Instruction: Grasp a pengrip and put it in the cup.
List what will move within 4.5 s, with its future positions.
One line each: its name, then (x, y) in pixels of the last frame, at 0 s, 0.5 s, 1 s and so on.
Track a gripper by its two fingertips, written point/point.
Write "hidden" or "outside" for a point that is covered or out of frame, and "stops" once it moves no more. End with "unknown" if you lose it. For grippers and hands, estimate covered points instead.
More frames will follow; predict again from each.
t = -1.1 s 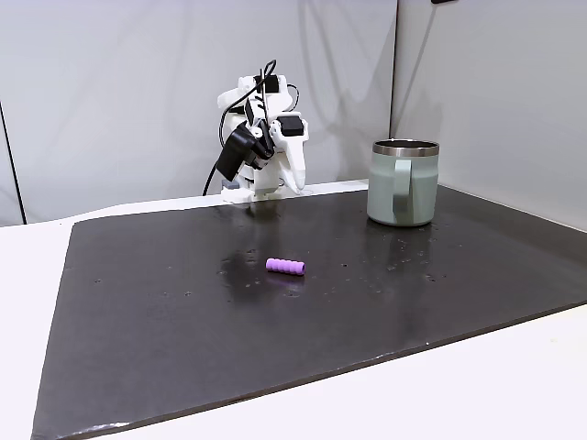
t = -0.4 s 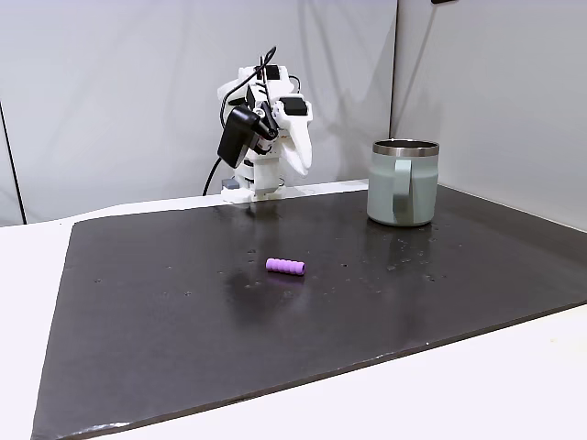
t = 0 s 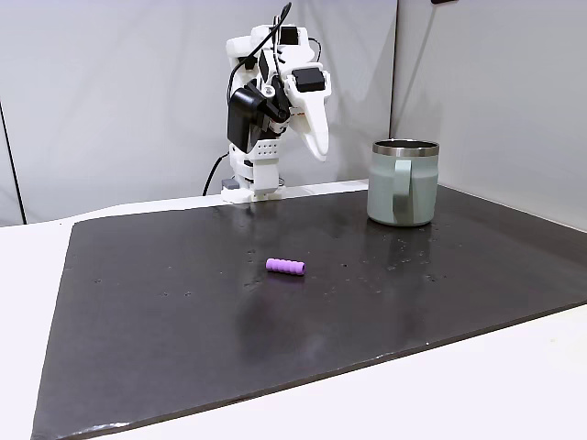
purple pen grip: (285, 267) (285, 267) (285, 267) (285, 267) (285, 268) (284, 269) (283, 269) (305, 208) (330, 137) (349, 85)
white robot gripper: (324, 154)/(323, 160) (341, 195)/(337, 192) (323, 221)/(325, 214) (297, 241)/(306, 231) (282, 263)/(293, 249) (267, 276)/(279, 261) (271, 279)/(281, 266) (297, 215)/(301, 206) (326, 141)/(324, 136) (347, 86)/(341, 84)

